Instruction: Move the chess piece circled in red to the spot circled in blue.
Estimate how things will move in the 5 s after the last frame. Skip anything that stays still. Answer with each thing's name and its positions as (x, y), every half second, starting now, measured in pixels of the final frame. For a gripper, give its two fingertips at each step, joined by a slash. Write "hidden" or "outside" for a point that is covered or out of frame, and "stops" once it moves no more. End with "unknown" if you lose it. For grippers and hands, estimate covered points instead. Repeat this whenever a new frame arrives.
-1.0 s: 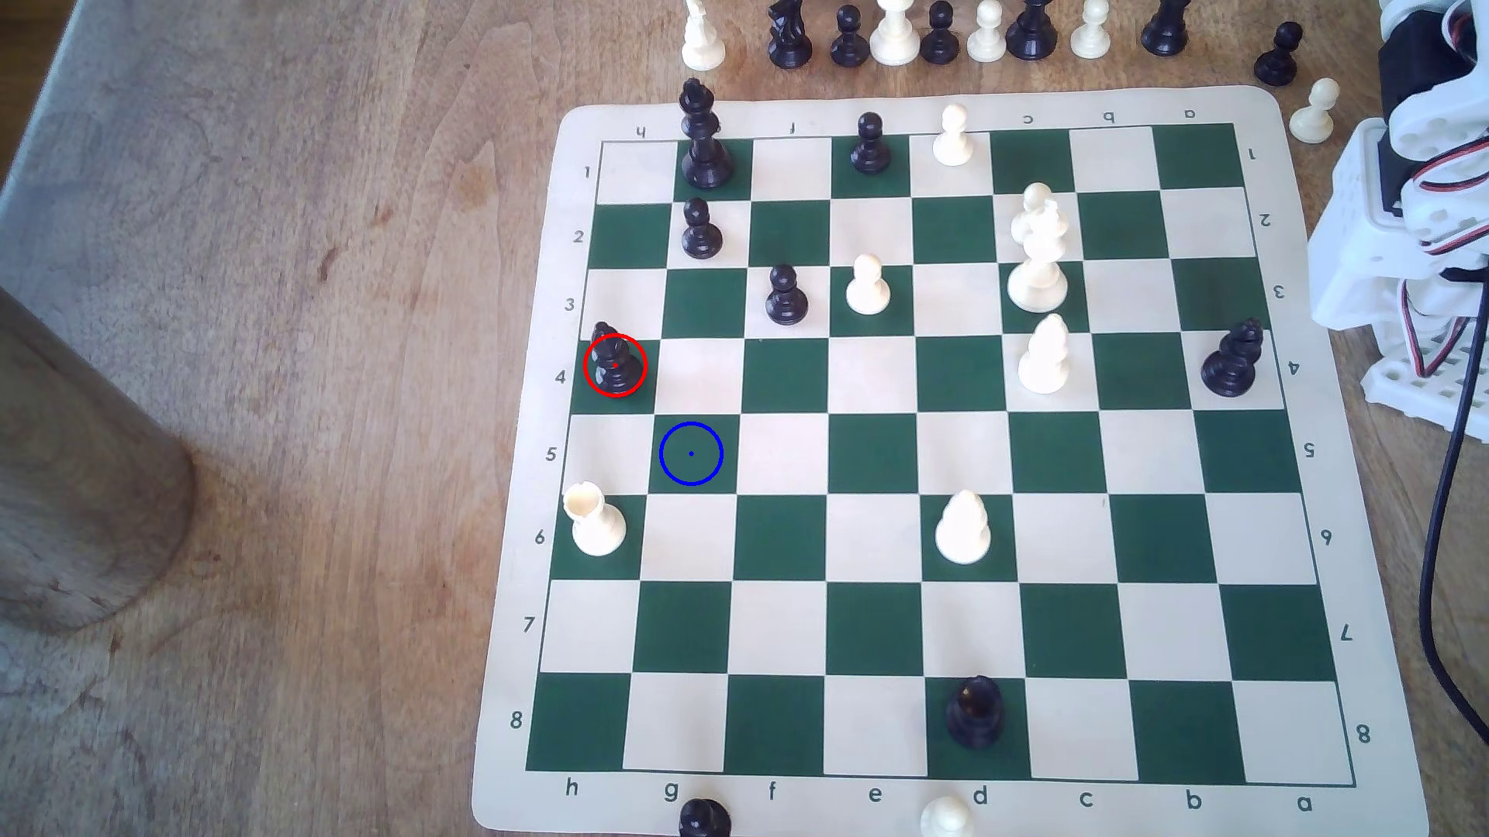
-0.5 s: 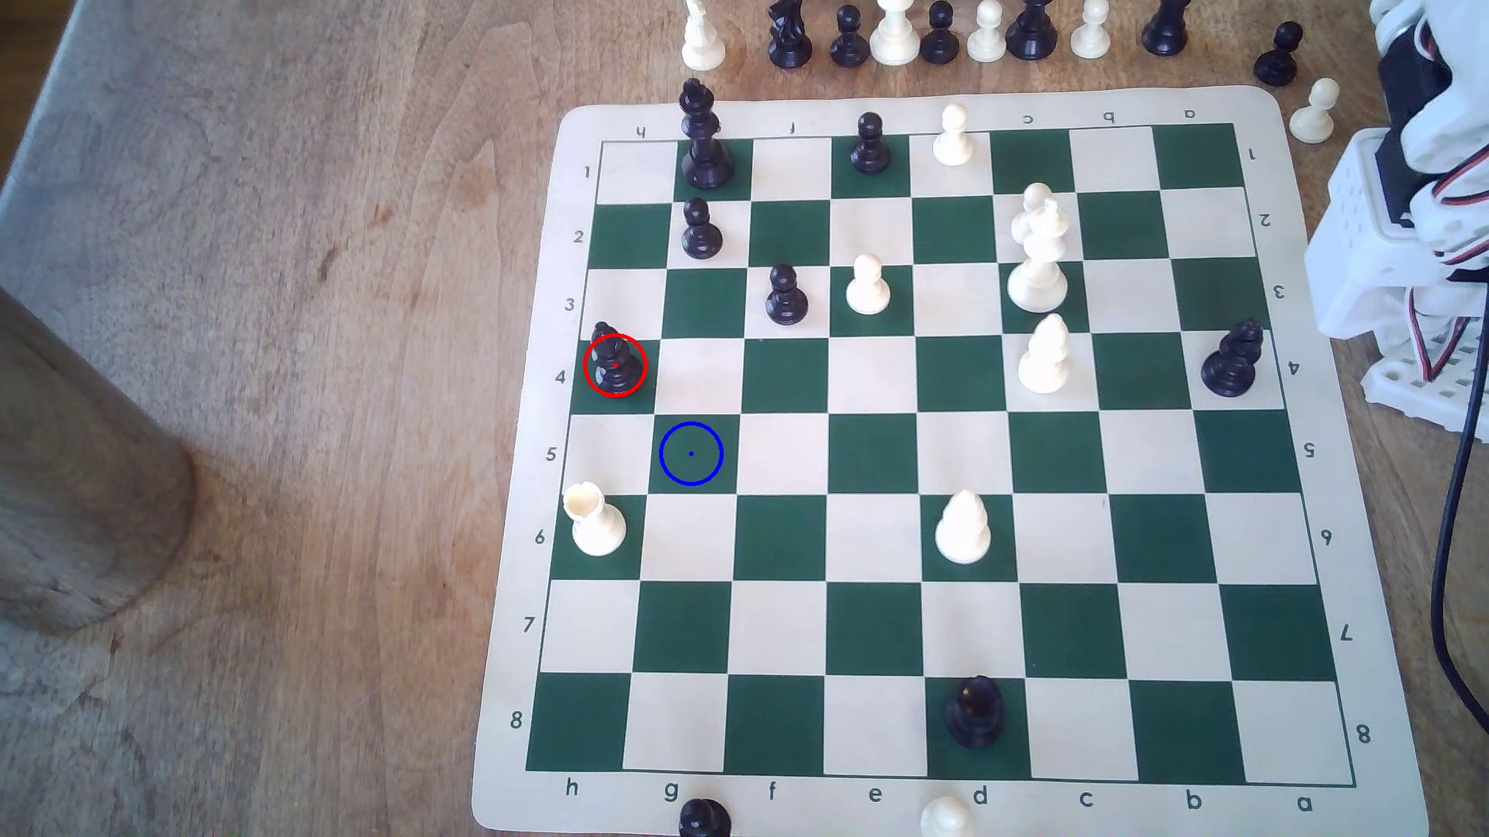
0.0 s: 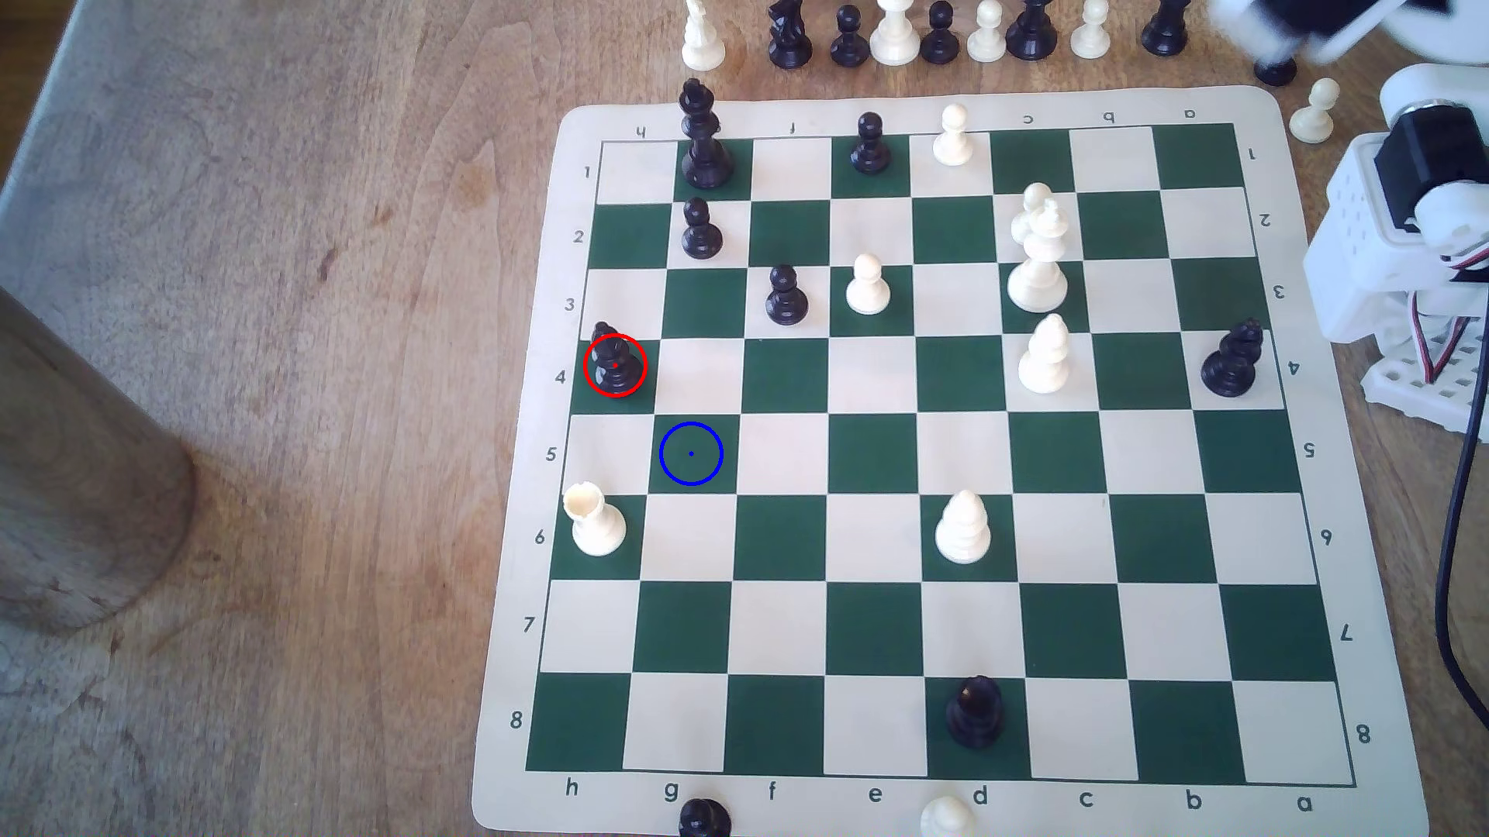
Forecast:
black chess bishop: (614, 360) (614, 360) (614, 360) (614, 360) (614, 360) (614, 360) (614, 360) (614, 358) (610, 332) (637, 394) (675, 453)
gripper: outside (937, 220)/(948, 254) (764, 242)/(767, 300) (680, 292)/(681, 347) (638, 320)/(637, 375) (609, 324)/(607, 383) (590, 334)/(587, 388) (589, 331)/(588, 347) (579, 306)/(576, 320) (623, 381)/(624, 397) (642, 426)/(644, 442)

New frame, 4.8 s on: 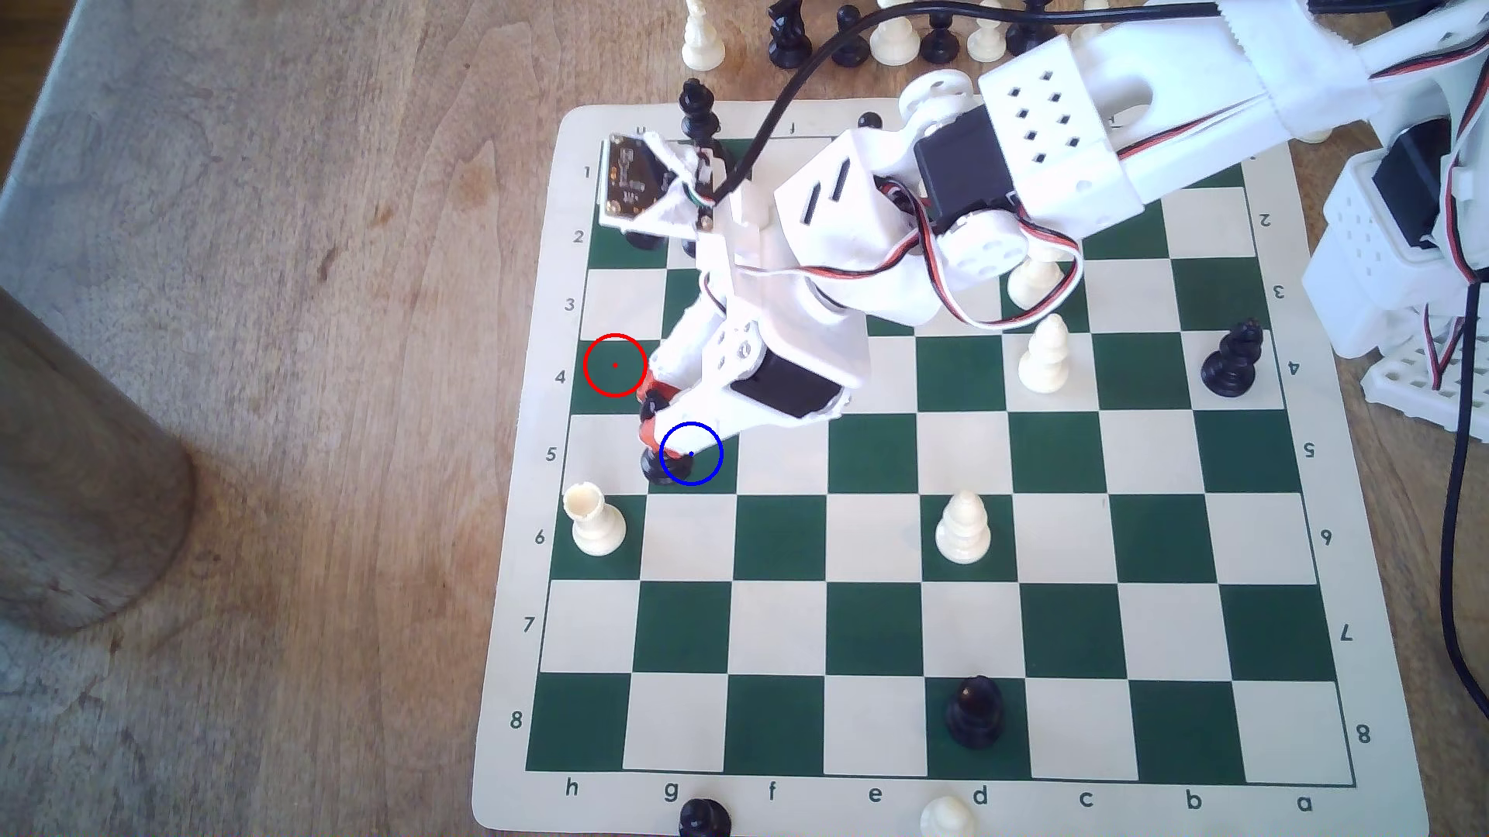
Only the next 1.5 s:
black chess bishop: (663, 444) (693, 467) (691, 454) (689, 444)
gripper: (633, 416)/(635, 432) (662, 444)/(663, 459) (657, 413)/(659, 428) (666, 413)/(671, 464)

